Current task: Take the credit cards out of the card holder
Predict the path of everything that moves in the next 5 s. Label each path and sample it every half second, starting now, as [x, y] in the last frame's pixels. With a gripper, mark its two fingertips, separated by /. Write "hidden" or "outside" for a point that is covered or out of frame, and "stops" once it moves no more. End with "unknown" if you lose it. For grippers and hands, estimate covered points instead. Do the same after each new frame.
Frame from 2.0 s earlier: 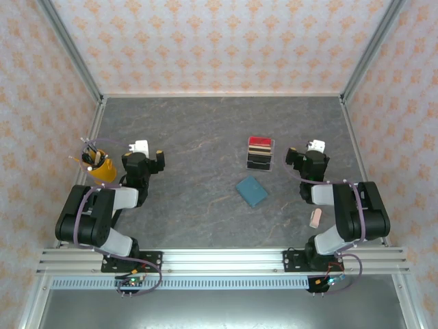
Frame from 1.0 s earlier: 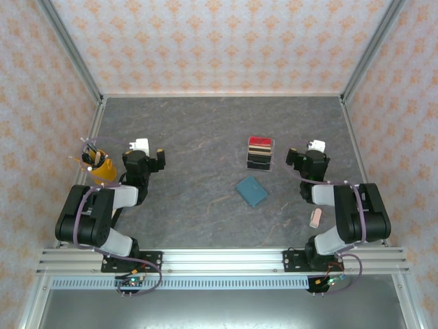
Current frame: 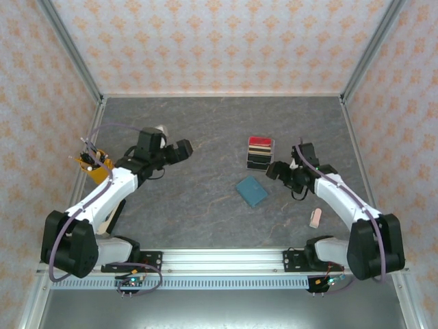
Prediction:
teal card holder: [252, 191] [252, 191] [250, 191] [245, 190] [244, 172] [242, 168] [237, 169] [218, 172] [211, 176] [211, 178] [210, 180]
robot's left gripper: [168, 155]/[188, 147] [195, 171]/[215, 165] [198, 169]/[218, 163] [197, 168]/[217, 162] [204, 163]/[226, 167] [228, 169]/[241, 188] [240, 168]/[244, 178] [224, 163]/[227, 165] [209, 173]/[213, 173] [181, 170]/[203, 166] [177, 193]/[192, 181]
robot's right gripper: [270, 174]/[287, 183] [263, 189]/[275, 196] [257, 190]/[267, 196] [256, 191]/[259, 193] [255, 171]/[255, 171] [254, 167]/[254, 167] [252, 167]/[252, 167] [251, 154]/[261, 168] [251, 162]/[265, 173] [232, 172]/[248, 174] [217, 172]/[227, 171]

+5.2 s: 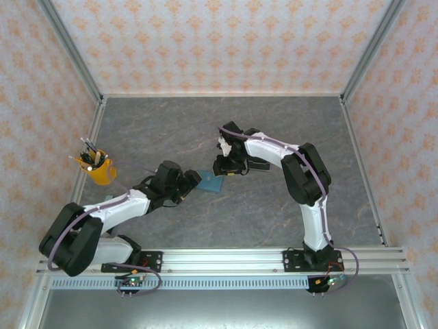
teal card holder: [209, 181] [208, 181] [209, 180] [209, 180] [210, 180] [211, 180] [213, 177] [215, 174] stops
robot's left gripper: [187, 191]/[199, 179] [197, 190]/[205, 181] [199, 186]/[205, 178] [201, 187]/[207, 179] [201, 186]/[206, 181] [203, 186]/[207, 180] [209, 179]/[212, 175] [211, 175]/[212, 174] stops
robot's right gripper: [217, 175]/[226, 174] [217, 182]/[222, 182] [220, 179]/[227, 179] [221, 179]/[227, 179] [220, 176]/[226, 175] [220, 180]/[225, 179] [222, 179]/[226, 178] [220, 169]/[229, 169] [216, 166]/[221, 168] [217, 168]/[222, 170] [219, 171]/[223, 172]

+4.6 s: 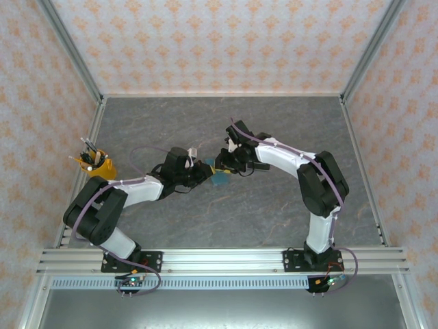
robot's left gripper: [213, 173]/[214, 172] [213, 175]/[214, 174] [212, 171]/[213, 170] [213, 177]/[214, 176] [216, 177]/[217, 177] [211, 179]/[218, 175] [185, 168]/[204, 159] [177, 170]/[197, 160] [179, 171]/[199, 161] [185, 172]/[199, 164] [195, 179]/[205, 173]
robot's right gripper: [217, 169]/[222, 170] [220, 172]/[224, 172] [235, 176]/[239, 176] [228, 173]/[236, 174] [227, 171]/[234, 171] [231, 172]/[232, 172] [225, 166]/[226, 167] [219, 165]/[220, 165] [217, 165]/[218, 165] [222, 164]/[223, 164] [240, 176]/[241, 176]

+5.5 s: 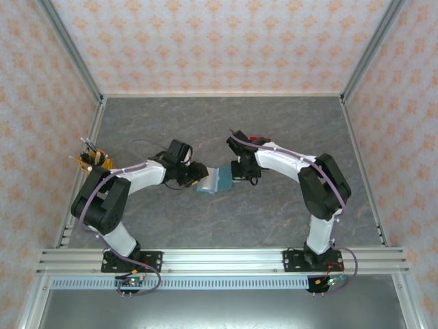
robot's left gripper: [199, 180]/[207, 176] [205, 180]/[213, 175] [216, 178]/[223, 174] [226, 180]/[232, 177] [228, 183]/[228, 183] [225, 184]/[225, 184] [200, 178]/[208, 175] [200, 182]/[209, 179] [206, 181]/[213, 179] [217, 177]/[223, 174] [224, 181]/[230, 177]
robot's right gripper: [241, 177]/[242, 177] [241, 179]/[242, 179] [240, 180]/[242, 180] [243, 172]/[250, 173] [236, 171]/[239, 171] [231, 174]/[232, 174] [232, 177]/[233, 177] [232, 177]/[233, 177] [232, 177]/[233, 177] [232, 176]/[233, 176] [237, 167]/[238, 167]

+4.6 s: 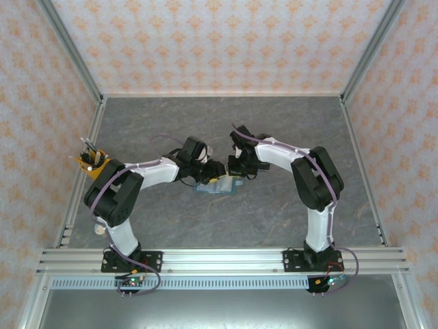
robot's left gripper: [219, 178]/[226, 174] [225, 181]/[230, 178] [224, 182]/[224, 182] [200, 178]/[208, 174] [199, 181]/[207, 178] [202, 182]/[209, 180] [209, 180]/[215, 177] [218, 183]/[224, 180] [222, 181]/[228, 178] [225, 183]/[234, 179] [222, 182]/[225, 181]
robot's right gripper: [232, 175]/[234, 175] [236, 166]/[238, 167] [231, 174]/[232, 174] [231, 175]/[232, 175] [231, 175]/[232, 176] [231, 175]/[232, 176] [231, 175]/[232, 176] [231, 174]/[232, 175] [236, 167]/[238, 167] [235, 167]/[238, 168] [231, 170]/[232, 170]

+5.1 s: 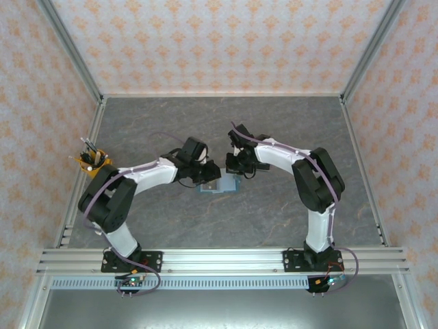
robot's left gripper: [217, 178]/[220, 176] [200, 179]/[209, 176] [203, 182]/[209, 179] [207, 181]/[212, 178] [212, 178]/[217, 176] [223, 180]/[228, 178] [217, 177]/[221, 175] [214, 177]/[221, 173] [207, 174]/[211, 172] [208, 179]/[212, 176] [210, 178]/[214, 175]
robot's right gripper: [230, 172]/[231, 172] [230, 175]/[232, 175] [230, 175]/[232, 175] [230, 175]/[232, 175] [230, 175]/[232, 175] [237, 166]/[240, 166] [234, 166]/[236, 167] [230, 167]/[232, 167] [223, 169]/[224, 169] [222, 174]/[223, 173] [223, 173]/[224, 173]

